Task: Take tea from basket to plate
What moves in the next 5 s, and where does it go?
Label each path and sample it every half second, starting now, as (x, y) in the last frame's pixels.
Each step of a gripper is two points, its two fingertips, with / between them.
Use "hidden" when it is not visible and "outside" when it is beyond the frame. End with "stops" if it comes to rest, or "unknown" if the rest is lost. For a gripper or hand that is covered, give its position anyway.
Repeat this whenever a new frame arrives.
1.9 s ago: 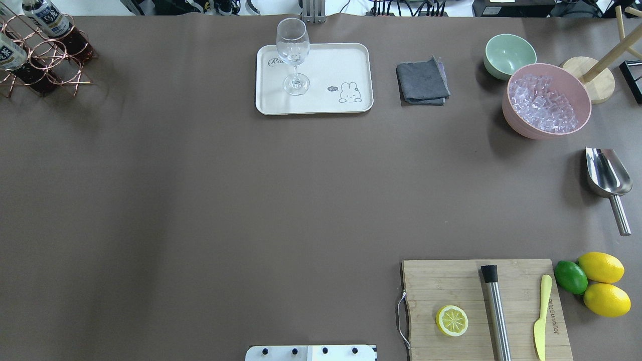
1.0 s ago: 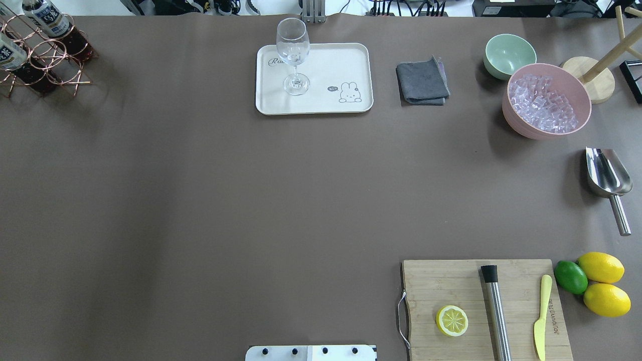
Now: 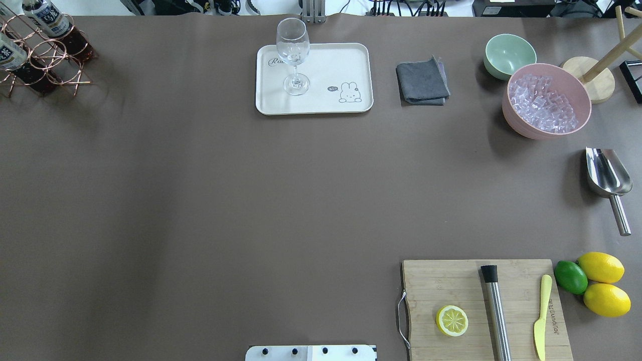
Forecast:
copper wire basket: (36, 50) (36, 50) (36, 50) (36, 50) (36, 50) (36, 50) (36, 50) (36, 50) (29, 48) (78, 89) (157, 138)
tea bottle with white cap: (58, 27) (58, 27) (58, 27) (58, 27) (58, 27) (58, 27) (58, 27) (58, 27) (51, 25) (116, 66) (203, 115)
tea bottle with white cap: (18, 60) (18, 60) (18, 60) (18, 60) (18, 60) (18, 60) (18, 60) (18, 60) (9, 58) (67, 99) (153, 150)
robot's left gripper: outside outside outside outside outside outside outside outside outside outside (126, 68)/(125, 54)
robot's right gripper: outside outside outside outside outside (616, 120)/outside (547, 93)/(569, 74) (487, 98)/(506, 71) (447, 111)/(460, 77) (436, 114)/(445, 73) (435, 120)/(443, 77)

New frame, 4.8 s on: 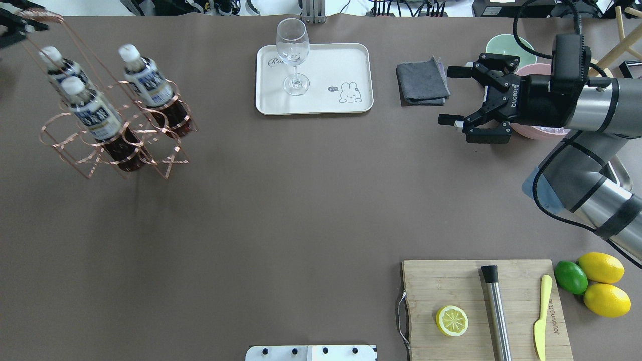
copper wire basket: (110, 115) (209, 164) (299, 208) (303, 200) stops
tea bottle with white cap: (157, 92) (254, 141) (342, 185) (343, 174) stops
tea bottle with white cap: (104, 124) (207, 178) (299, 226) (304, 215) stops
tea bottle with white cap: (79, 92) (171, 143) (254, 188) (259, 178) stops
robot's left gripper: (50, 33)/(48, 19) (210, 108)/(210, 94) (289, 147)/(288, 133) (300, 148)/(299, 133) (299, 153)/(298, 139) (299, 152)/(298, 138) (300, 156)/(299, 142) stops
robot's right gripper: (438, 116)/(446, 73) (433, 125)/(440, 81) (427, 132)/(433, 88) (430, 134)/(436, 89) (429, 128)/(436, 84) (412, 140)/(419, 96) (377, 162)/(383, 121) (353, 171)/(359, 132) (338, 170)/(345, 132) (333, 172)/(339, 137) (331, 158)/(334, 144)

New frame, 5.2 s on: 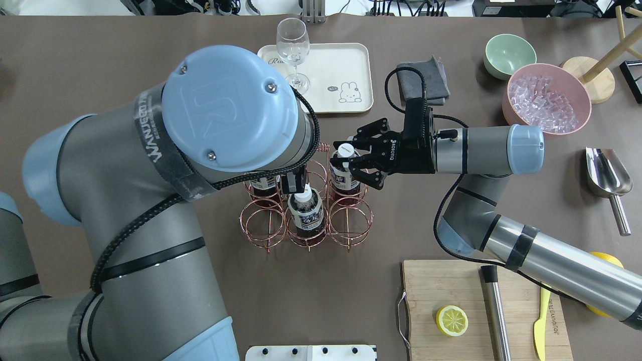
copper wire basket: (306, 199) (310, 197) (311, 195) (292, 182) (228, 155) (139, 109) (75, 61) (50, 58) (42, 58) stops
tea bottle with white cap: (345, 175) (346, 155) (350, 114) (367, 42) (387, 7) (373, 19) (357, 45) (354, 57) (350, 62) stops
tea bottle with white cap: (307, 214) (311, 212) (311, 210) (290, 199) (223, 172) (132, 122) (61, 70) (30, 66) (19, 68) stops
tea bottle with white cap: (264, 178) (266, 176) (265, 172) (248, 162) (189, 137) (96, 88) (29, 39) hidden hidden hidden hidden
robot's left gripper: (303, 159)/(302, 145) (302, 161)/(301, 147) (294, 157)/(294, 143) (257, 130)/(256, 115) (149, 87)/(148, 72) (29, 17)/(27, 4) outside outside outside outside outside
robot's right gripper: (332, 153)/(335, 138) (331, 130)/(334, 115) (331, 58)/(337, 44) outside outside outside (345, 22)/(356, 15) (342, 31)/(352, 24) (340, 34)/(351, 26) (335, 39)/(362, 19) (342, 17)/outside

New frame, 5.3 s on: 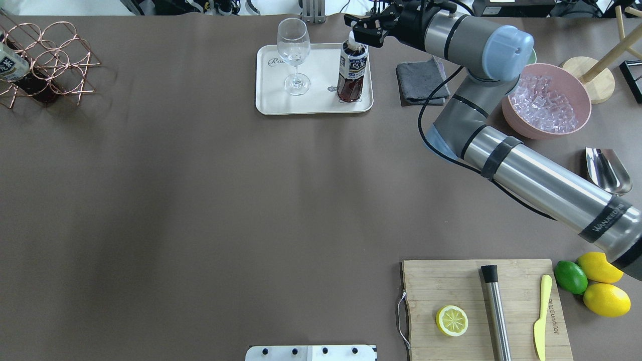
robot's right gripper: (358, 30)/(384, 6) (391, 55)/(414, 35) (444, 94)/(471, 84) (531, 118)/(564, 120) (601, 144)/(641, 152) outside outside outside outside stops

